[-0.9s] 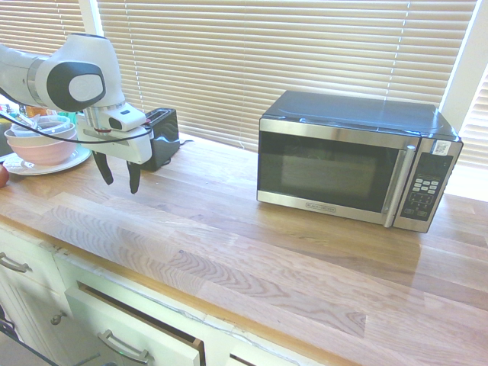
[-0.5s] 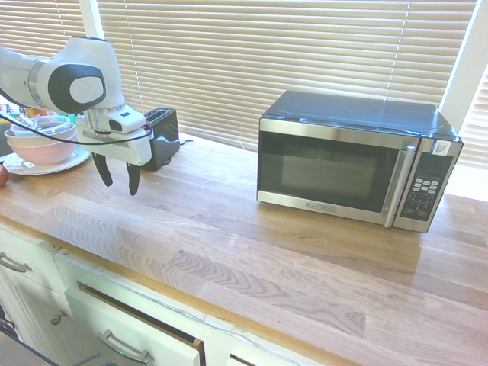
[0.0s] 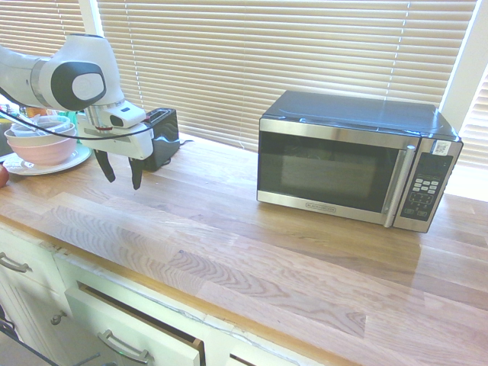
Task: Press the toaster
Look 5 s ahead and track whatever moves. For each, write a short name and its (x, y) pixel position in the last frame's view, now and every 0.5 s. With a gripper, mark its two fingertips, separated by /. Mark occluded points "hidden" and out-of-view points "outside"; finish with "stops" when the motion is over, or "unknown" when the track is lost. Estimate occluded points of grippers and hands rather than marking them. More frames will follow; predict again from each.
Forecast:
gripper: (136, 184)/(112, 178) (144, 171)/(118, 168) (139, 148)/(112, 150) (142, 117)/(116, 122) (146, 114)/(120, 118) (146, 116)/(121, 120) (146, 118)/(127, 122) (136, 124)/(128, 126) (131, 125)/(130, 125) (127, 121)/(127, 121) (131, 116)/(131, 116)

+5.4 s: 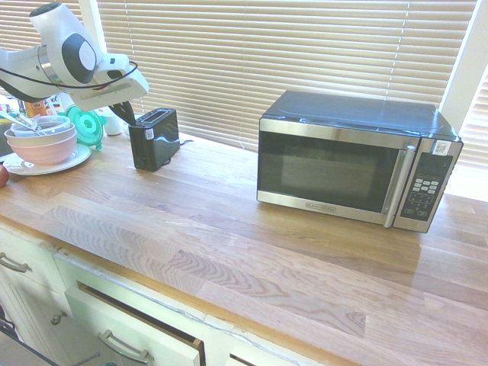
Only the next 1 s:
gripper: (134, 123)/(134, 123) (142, 132)/(142, 132) (146, 140)/(146, 140)

